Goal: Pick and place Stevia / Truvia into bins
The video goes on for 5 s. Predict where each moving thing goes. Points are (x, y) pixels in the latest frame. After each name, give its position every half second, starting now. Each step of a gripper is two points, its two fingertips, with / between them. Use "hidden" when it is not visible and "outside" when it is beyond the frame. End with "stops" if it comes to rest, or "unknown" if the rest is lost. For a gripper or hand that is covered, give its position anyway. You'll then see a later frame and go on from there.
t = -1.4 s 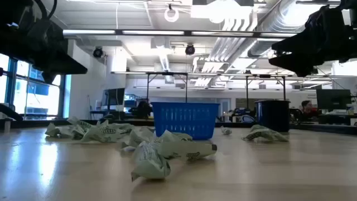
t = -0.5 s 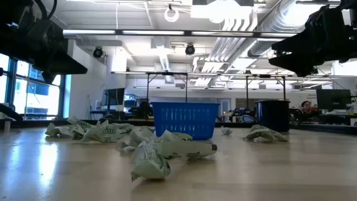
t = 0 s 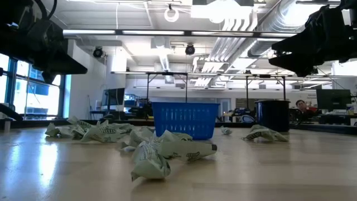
robot's left gripper: (86, 73)/(86, 71) (86, 73)/(86, 71) (86, 73)/(86, 71) (87, 71)/(87, 69) (88, 60)/(88, 56) (93, 54)/(93, 50) (90, 52)/(90, 49) (92, 50)/(93, 47) (92, 51)/(93, 47) (92, 55)/(93, 51) (91, 60)/(92, 57)
robot's right gripper: (271, 47)/(267, 60) (272, 47)/(267, 60) (271, 47)/(267, 60) (272, 47)/(267, 60) (271, 47)/(267, 60) (270, 49)/(267, 60) (279, 6)/(273, 33) (282, 14)/(281, 39) (260, 34)/(269, 54) (310, 101)/(296, 100) (284, 142)/(271, 138)

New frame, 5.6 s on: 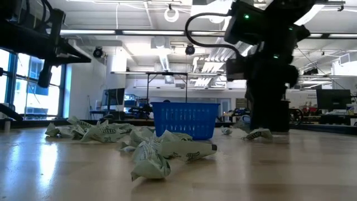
crumpled green sweetener packet: (244, 127) (199, 75) hidden hidden hidden hidden hidden hidden hidden hidden hidden
robot's left gripper: (91, 62)/(92, 59) (90, 64)/(91, 61) (90, 63)/(91, 60) (90, 60)/(90, 57) (111, 61)/(112, 57) (130, 107)/(125, 106) (126, 129)/(120, 131) (157, 82)/(157, 81) (177, 100)/(175, 96) (153, 56)/(151, 50) (114, 34)/(116, 28)
robot's right gripper: (249, 131)/(249, 131) (188, 66)/(188, 66) (192, 80)/(197, 89) (283, 95)/(278, 96) (320, 104)/(312, 100) outside outside outside (323, 115)/(316, 106) (268, 115)/(264, 109) (212, 112)/(207, 109)

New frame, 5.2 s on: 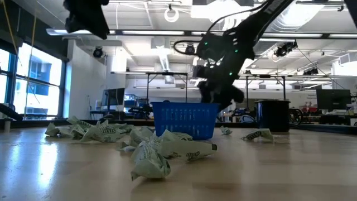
robot's left gripper: (106, 40)/(109, 34) (104, 43)/(108, 36) (104, 44)/(108, 39) (111, 59)/(114, 56) (109, 60)/(112, 57) (110, 60)/(112, 57) (110, 60)/(111, 57) (110, 60)/(112, 58) (106, 69)/(108, 67) (115, 72)/(116, 70) (114, 78)/(114, 77)
robot's right gripper: (203, 120)/(197, 116) (198, 134)/(195, 132) (196, 108)/(196, 108) (182, 88)/(182, 92) (210, 107)/(214, 109) (218, 127)/(228, 127) (234, 140)/(234, 140) (182, 71)/(182, 72) (212, 83)/(212, 87) (259, 111)/(257, 117) (251, 141)/(255, 137)

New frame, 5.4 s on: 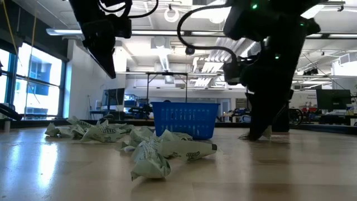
crumpled green sweetener packet: (102, 127) (102, 127) (102, 127) (102, 127) (102, 127) (102, 127) (102, 127) (103, 123) (117, 114) (116, 126) (127, 116)
robot's left gripper: (114, 78)/(114, 77) (101, 80)/(101, 79) (97, 84)/(97, 81) (105, 103)/(99, 103) (109, 120)/(102, 122) (115, 116)/(101, 118) (98, 131)/(86, 132) (100, 123)/(97, 123) (121, 110)/(117, 110) (137, 109)/(131, 111) (132, 130)/(128, 132)
robot's right gripper: (253, 144)/(254, 144) (188, 73)/(189, 74) (201, 79)/(207, 83) (275, 106)/(267, 104) (300, 124)/(294, 122) (292, 124)/(286, 120) (287, 123)/(282, 119) (284, 122)/(280, 119) stops

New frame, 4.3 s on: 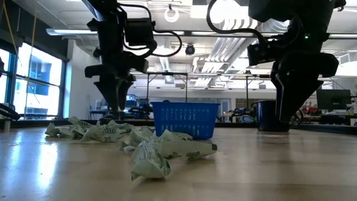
blue plastic basket: (185, 121) (185, 121) (185, 121) (185, 121) (185, 121) (185, 121) (199, 121) (210, 121) stops
crumpled green sweetener packet: (116, 126) (116, 126) (142, 100) (168, 74) hidden hidden hidden hidden hidden hidden hidden
robot's left gripper: (124, 109)/(116, 111) (130, 127)/(124, 129) (130, 127)/(129, 127) (178, 74)/(178, 73) (175, 94)/(176, 89) (157, 111)/(159, 110) (170, 115)/(170, 114) (170, 107)/(168, 106) (200, 109)/(196, 110) (204, 131)/(201, 135) (198, 132)/(197, 132)
robot's right gripper: (282, 122)/(278, 118) (285, 123)/(280, 119) (281, 123)/(277, 118) (276, 122)/(272, 116) (257, 114)/(254, 108) (246, 110)/(245, 106) (245, 110)/(246, 106) (254, 113)/(253, 109) (283, 115)/(278, 111) (306, 117)/(300, 112) (302, 116)/(297, 111)

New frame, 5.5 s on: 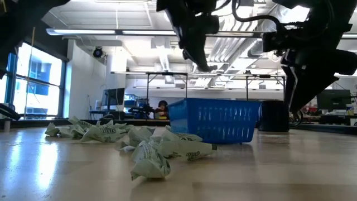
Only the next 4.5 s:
blue plastic basket: (214, 121) (214, 121) (205, 121) (205, 121) (205, 121) (205, 121) (205, 121) (205, 121) (205, 121) (226, 122)
robot's left gripper: (207, 72)/(207, 72) (193, 103)/(193, 102) (166, 74)/(167, 71) (158, 100)/(170, 95) (159, 117)/(179, 112) (164, 132)/(174, 131) (177, 81)/(178, 80) (196, 93)/(196, 87) (141, 89)/(144, 85) (175, 114)/(178, 111)
robot's right gripper: (292, 113)/(286, 105) (328, 118)/(319, 114) (293, 98)/(292, 101) (279, 105)/(283, 106) (261, 102)/(268, 103) (261, 103)/(269, 102) (265, 103)/(270, 103) (265, 103)/(266, 101) (269, 104)/(268, 102) (269, 109)/(267, 107)

